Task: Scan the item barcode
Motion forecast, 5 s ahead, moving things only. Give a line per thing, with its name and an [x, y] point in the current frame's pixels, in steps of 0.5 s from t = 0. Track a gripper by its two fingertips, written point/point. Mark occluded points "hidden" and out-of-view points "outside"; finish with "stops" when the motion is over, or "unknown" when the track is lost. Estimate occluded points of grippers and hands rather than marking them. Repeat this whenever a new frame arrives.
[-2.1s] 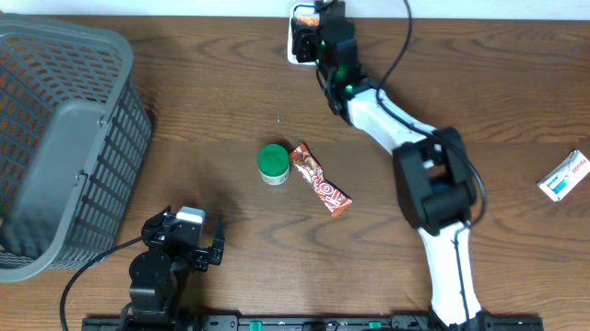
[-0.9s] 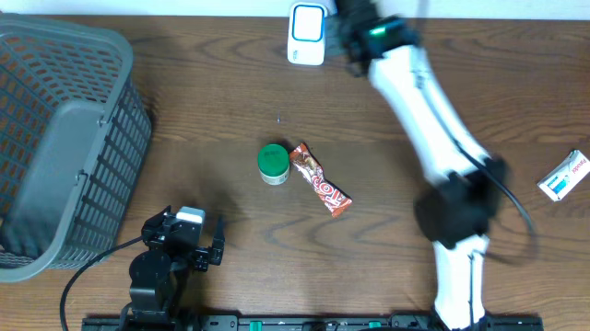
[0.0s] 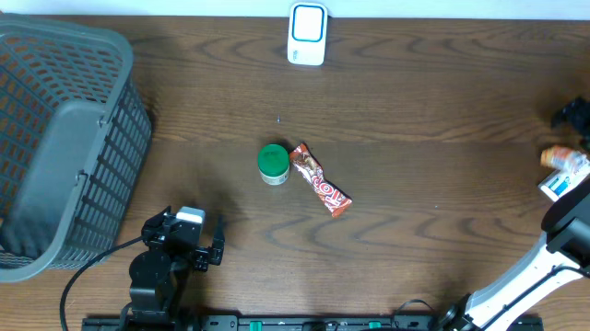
small orange packet: [562, 158] [552, 146] stops
red candy bar: [320, 180] [320, 180] [320, 180] [320, 180] [318, 182] [365, 142] [388, 156] [393, 177] [393, 183] [392, 185] [357, 183]
robot's right gripper: [557, 122]/[588, 156] [439, 95]/[479, 111] [346, 166]/[375, 168] [320, 190]/[343, 191] [324, 207]/[324, 207] [368, 169]/[368, 169] [412, 182]/[412, 182] [373, 216]/[395, 212] [351, 220]/[382, 214] [366, 162]/[394, 160] [361, 158]/[361, 158]

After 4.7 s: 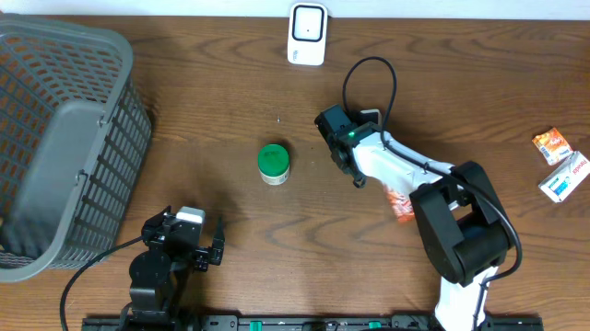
red candy bar: [391, 186] [335, 181] [302, 187] [316, 199] [320, 200] [320, 200] [322, 201] stops
robot's right gripper: [375, 156]/[380, 156] [327, 149]/[327, 149] [312, 158]/[312, 158] [349, 170]/[363, 158] [335, 167]/[335, 167] [302, 204]/[302, 204] [296, 214]/[296, 214] [302, 208]/[302, 208] [300, 223]/[300, 223] [297, 220]/[297, 220] [307, 217]/[316, 218]

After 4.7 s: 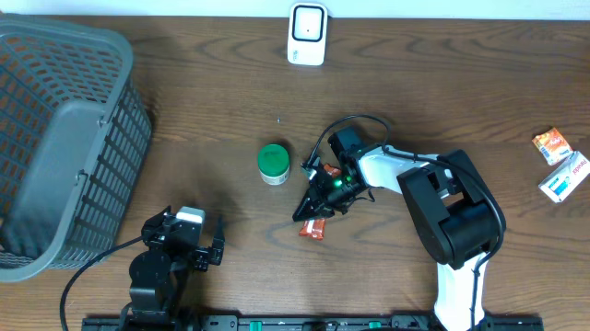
red candy bar: [322, 202] [329, 204] [336, 206] [335, 206] [333, 207] [331, 208] [329, 209] [334, 225] [350, 211] [367, 194] [368, 193]
robot's right gripper: [296, 220]/[296, 220] [302, 194]/[332, 193] [344, 186]/[376, 195] [327, 174]/[345, 189] [326, 175]/[340, 192] [325, 164]/[341, 179] [317, 177]/[326, 179] [327, 190]/[327, 190] [385, 161]/[385, 161] [377, 165]/[397, 181] [370, 169]/[396, 186]

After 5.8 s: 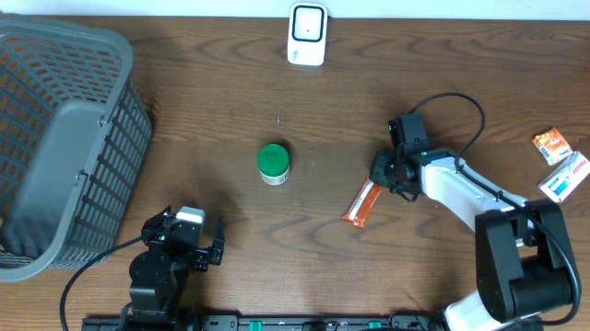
red candy bar: [371, 191] [367, 202] [371, 221] [375, 211] [353, 120] [339, 41] [322, 19] [311, 15] hidden hidden hidden
robot's right gripper: [377, 178]/[383, 180] [360, 187]/[360, 187] [378, 193]/[378, 193] [384, 183]/[384, 183] [355, 95]/[355, 95] outside [301, 1]/[301, 1] outside outside [286, 13]/[286, 13] [357, 27]/[357, 27]

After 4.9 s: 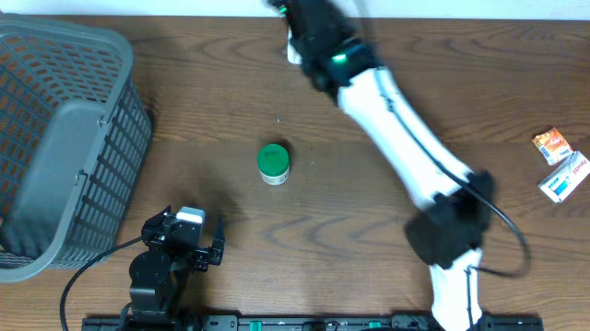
red candy bar: hidden [521, 152] [539, 196] [543, 217] stops
robot's right gripper: [330, 19]/[330, 19] [518, 110]/[518, 110] [560, 157]/[588, 181] [449, 82]/[491, 104] [269, 127]/[313, 110] [259, 159]/[297, 141] [251, 172]/[288, 150] [256, 172]/[292, 150] [257, 173]/[292, 152] [258, 176]/[289, 158] [267, 179]/[289, 166]

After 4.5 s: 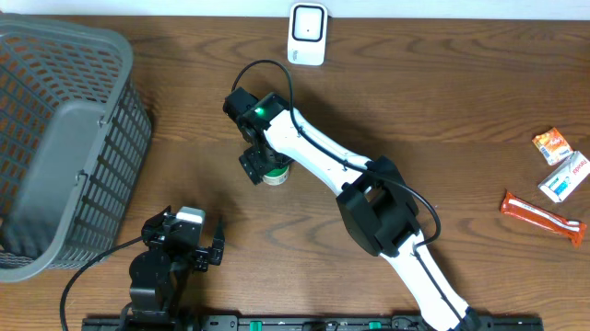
white jar with green lid: [274, 165] [278, 162] [281, 158] [306, 136] [328, 116] [322, 111] [319, 97] hidden hidden hidden hidden
robot's right gripper: [258, 176]/[289, 158] [267, 179]/[289, 166] [264, 172]/[291, 162] [291, 133]/[318, 138] [307, 115]/[331, 125] [300, 113]/[323, 125] [296, 58]/[319, 60] outside outside [300, 2]/[326, 3] [293, 21]/[319, 20]

